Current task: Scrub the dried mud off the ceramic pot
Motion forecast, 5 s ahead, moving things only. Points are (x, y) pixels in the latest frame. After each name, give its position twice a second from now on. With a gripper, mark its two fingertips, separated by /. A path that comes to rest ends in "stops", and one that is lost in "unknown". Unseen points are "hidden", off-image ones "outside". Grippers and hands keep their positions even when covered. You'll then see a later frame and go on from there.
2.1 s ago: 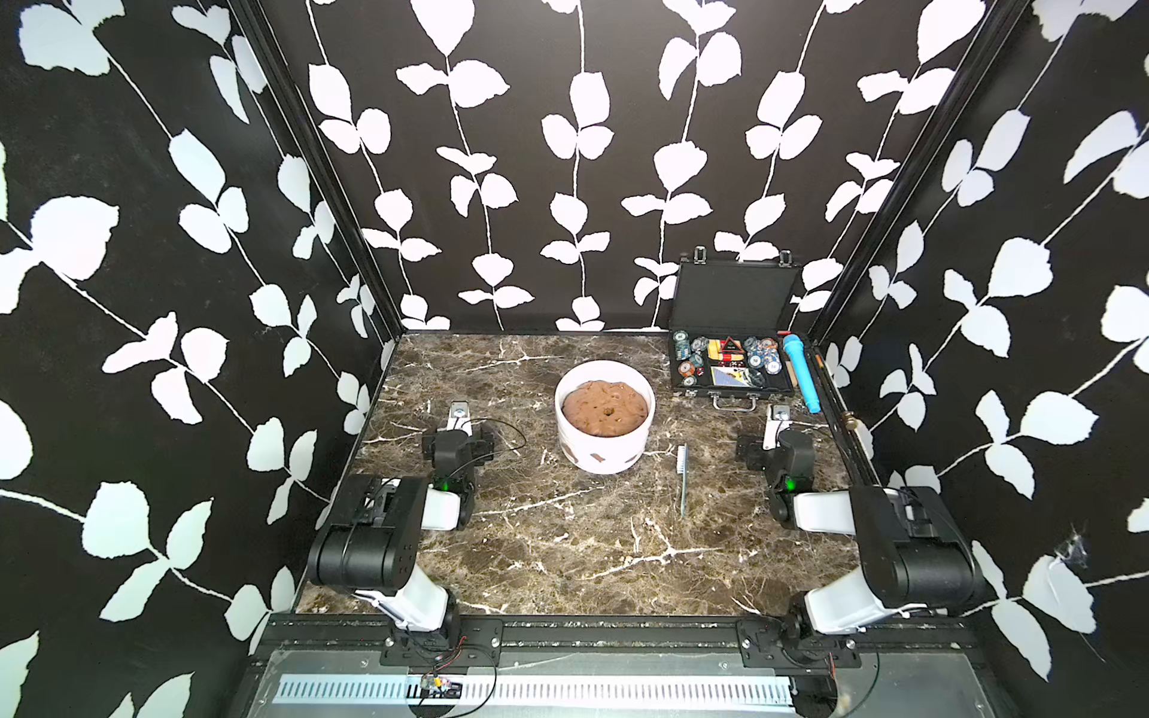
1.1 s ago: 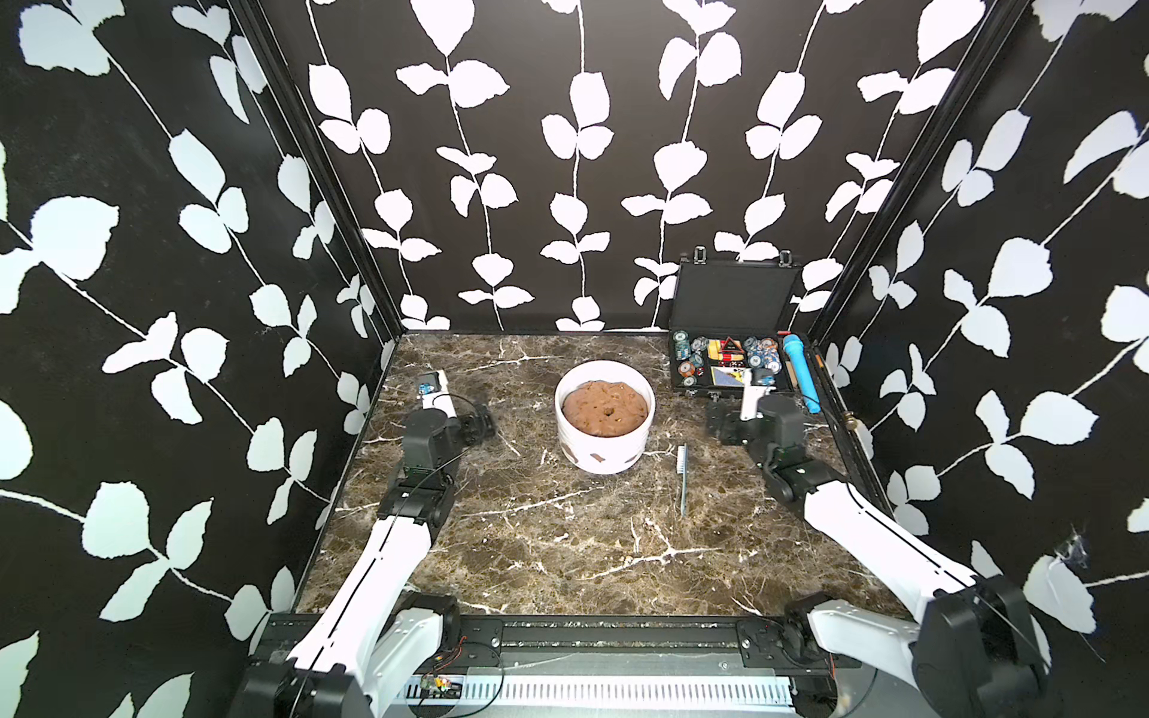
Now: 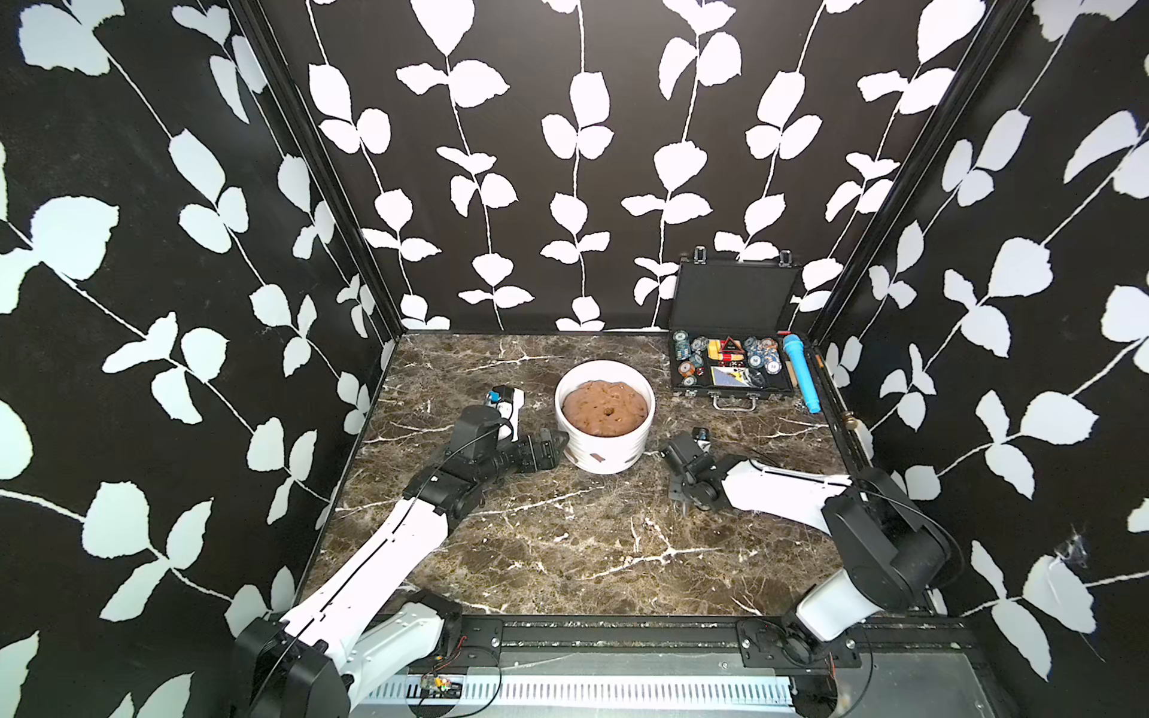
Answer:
small scrub brush: (682, 477) (683, 474) (687, 462) (687, 460) (684, 460) (674, 459) (666, 457) (659, 461) (654, 466) (649, 480) (648, 487)
left gripper: (566, 454)/(566, 436) (570, 448)/(573, 430) (572, 440)/(577, 421) (568, 436)/(580, 420) (564, 436)/(583, 425) (566, 433)/(581, 424) (567, 430)/(579, 421) (563, 437)/(574, 428) stops
right gripper: (673, 495)/(691, 495) (678, 489)/(689, 489) (682, 478)/(694, 478) (682, 476)/(694, 476) (680, 476)/(691, 476) (668, 475)/(681, 475) (661, 471)/(674, 471) (655, 475)/(667, 475) (649, 481)/(662, 481) (645, 494)/(658, 493) (644, 501)/(657, 500)

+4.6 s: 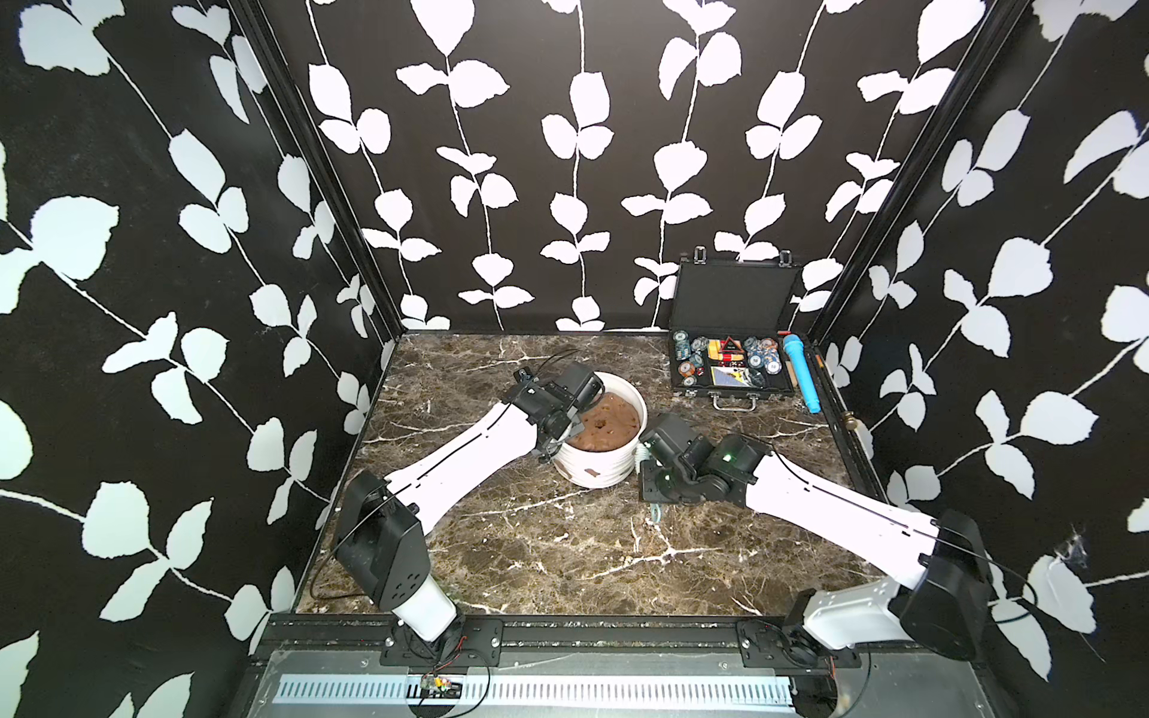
small scrub brush: (648, 483) (648, 489) (648, 494) (646, 501) (635, 509) (649, 501) (682, 481) (677, 477) (669, 469) stops
left gripper: (558, 442)/(569, 433) (558, 442)/(569, 433) (558, 442)/(569, 433) (558, 442)/(569, 433) (558, 442)/(569, 433) (559, 439)/(572, 431) (555, 430)/(571, 426) (548, 418)/(562, 419) (544, 409)/(562, 410) (556, 439)/(581, 428) (566, 461)/(592, 444)
right gripper: (644, 497)/(657, 495) (644, 502)/(657, 501) (644, 507)/(657, 506) (642, 513)/(655, 511) (633, 520)/(645, 518) (648, 515)/(661, 512) (684, 499)/(696, 493) (683, 494)/(694, 486) (675, 485)/(685, 478) stops

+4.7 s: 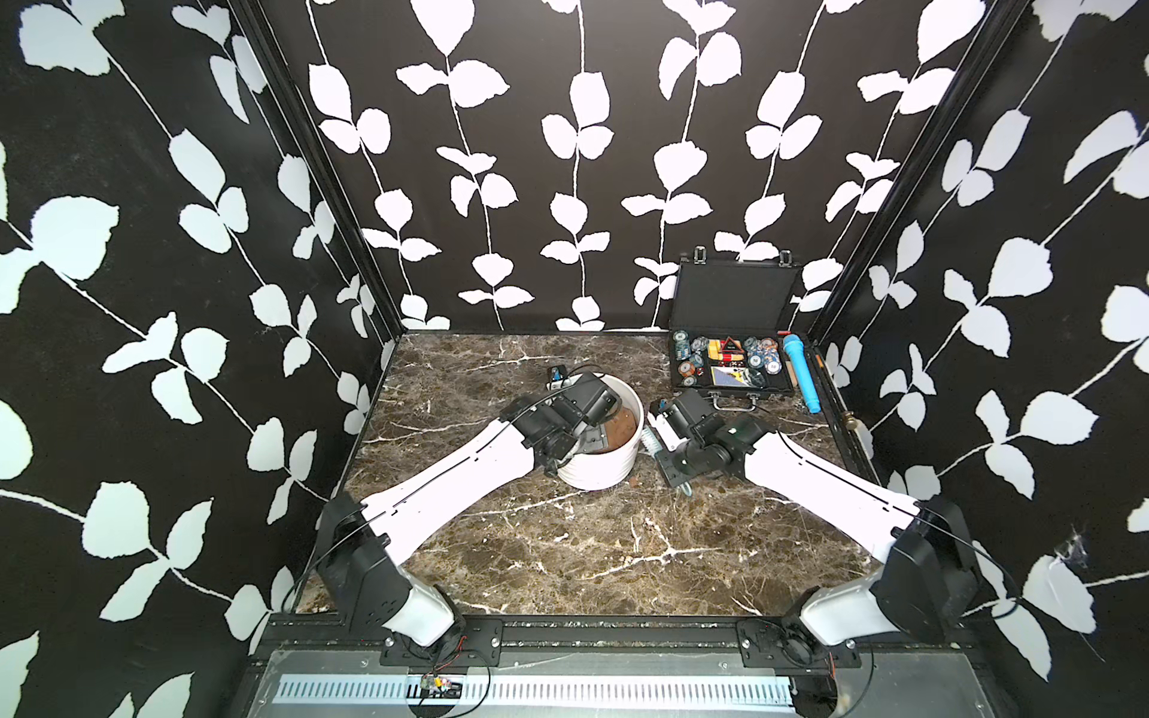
small scrub brush: (666, 461) (664, 469) (662, 477) (661, 485) (668, 468) (688, 470) (668, 503) (667, 496) (667, 489) (669, 480) (672, 471)
left gripper: (566, 461)/(594, 443) (567, 461)/(591, 445) (568, 461)/(587, 446) (569, 461)/(583, 447) (564, 460)/(576, 449) (566, 460)/(578, 449) (566, 460)/(578, 449) (566, 460)/(578, 449) (566, 460)/(578, 449) (564, 457)/(577, 447) (556, 444)/(571, 437)
right gripper: (668, 477)/(680, 472) (667, 485)/(679, 480) (665, 493)/(678, 488) (664, 501)/(677, 495) (668, 483)/(680, 479) (688, 485)/(700, 479) (670, 517)/(682, 512) (668, 509)/(680, 504) (665, 500)/(678, 496) (668, 493)/(680, 488) (673, 485)/(685, 480)

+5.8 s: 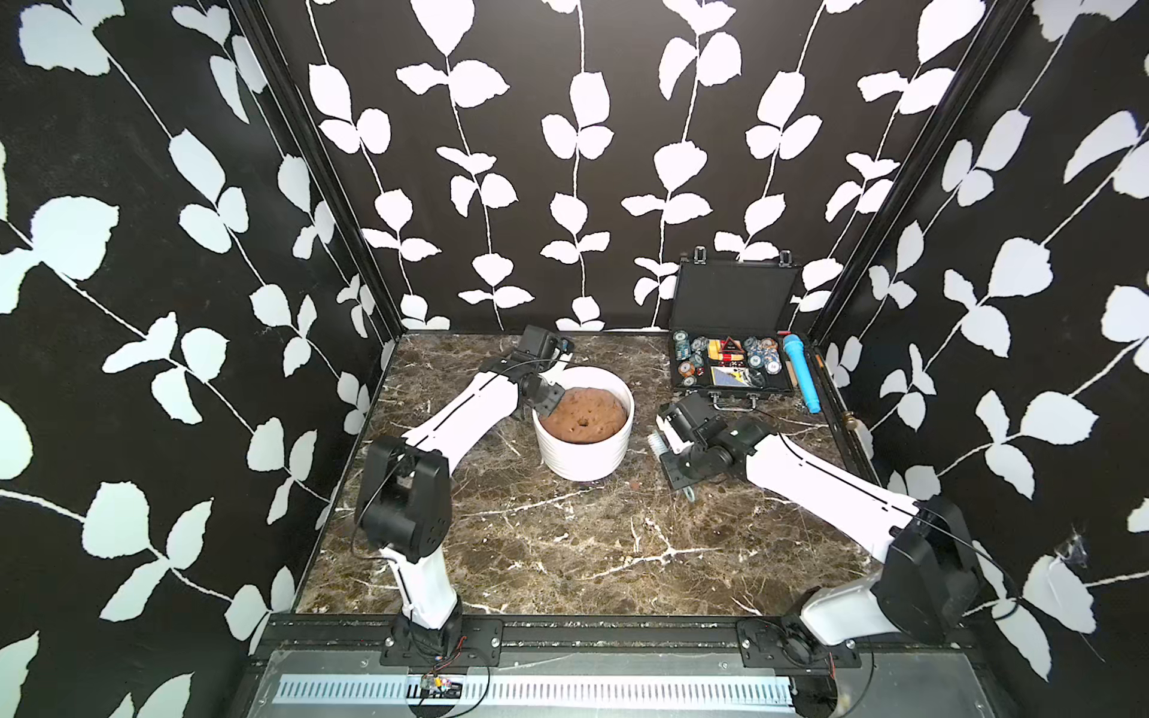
small scrub brush: (670, 467) (670, 465) (670, 457) (665, 449) (657, 466) (653, 476) (661, 462) (664, 463) (660, 475) (649, 488) (642, 495)
left gripper: (539, 409)/(553, 407) (535, 412)/(555, 405) (539, 436)/(566, 429) (555, 456)/(579, 442) (556, 450)/(573, 438) (557, 445)/(569, 435) (558, 447)/(570, 436) (551, 446)/(566, 436) (541, 443)/(557, 436) (535, 439)/(550, 435) (531, 436)/(546, 434)
right gripper: (671, 481)/(684, 476) (672, 480)/(684, 475) (672, 473)/(685, 467) (668, 465)/(681, 459) (661, 481)/(674, 475) (656, 491)/(669, 485) (661, 475)/(673, 471) (665, 477)/(678, 472) (663, 489)/(675, 484) (650, 498)/(663, 494) (642, 504)/(655, 501)

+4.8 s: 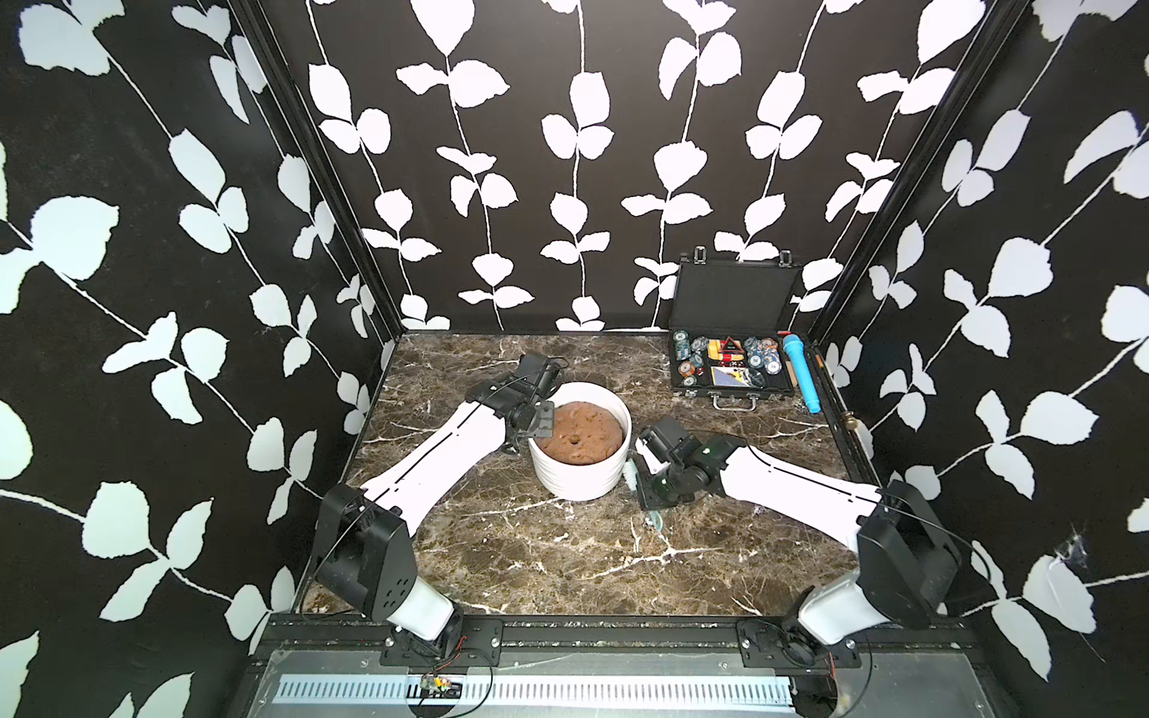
small scrub brush: (643, 495) (641, 495) (639, 495) (637, 495) (639, 495) (637, 496) (636, 497) (634, 499) (632, 505) (642, 495) (664, 476)
right gripper: (643, 504)/(655, 501) (641, 504)/(653, 501) (639, 504)/(652, 501) (637, 504)/(650, 501) (640, 506)/(652, 501) (639, 507)/(651, 502) (635, 506)/(648, 502) (634, 508)/(646, 503) (631, 512)/(644, 509) (642, 505)/(654, 500) (666, 489)/(678, 483)

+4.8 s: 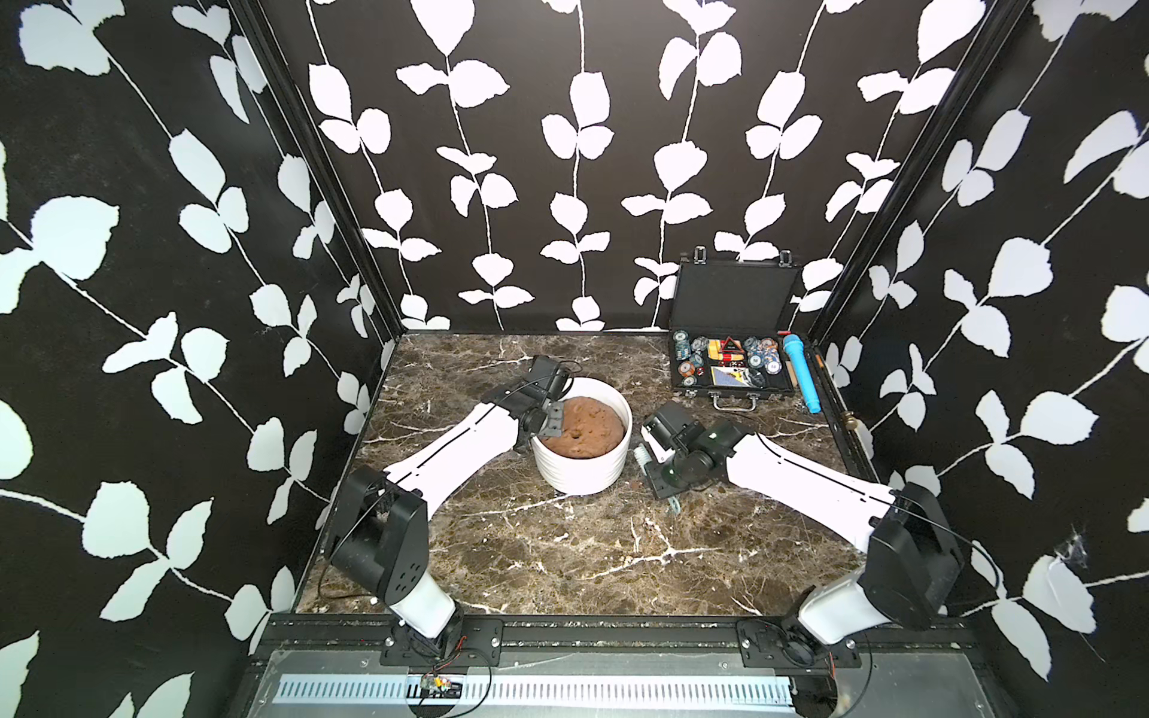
small scrub brush: (657, 479) (674, 470) (684, 464) (684, 464) (684, 465) (684, 467) (684, 468) (668, 475) (648, 483) (640, 482) (651, 466)
left gripper: (533, 436)/(557, 433) (543, 453)/(569, 440) (559, 470)/(580, 450) (570, 477)/(583, 456) (564, 467)/(579, 452) (562, 458)/(576, 446) (559, 449)/(573, 441) (554, 439)/(568, 433) (548, 429)/(563, 425) stops
right gripper: (659, 492)/(671, 486) (676, 484)/(688, 477) (687, 479)/(700, 471) (690, 478)/(702, 471) (691, 480)/(702, 473) (690, 482)/(702, 476) (690, 484)/(702, 479) (671, 491)/(683, 486) (648, 498)/(660, 495) (638, 496)/(651, 494) (649, 479)/(662, 477)

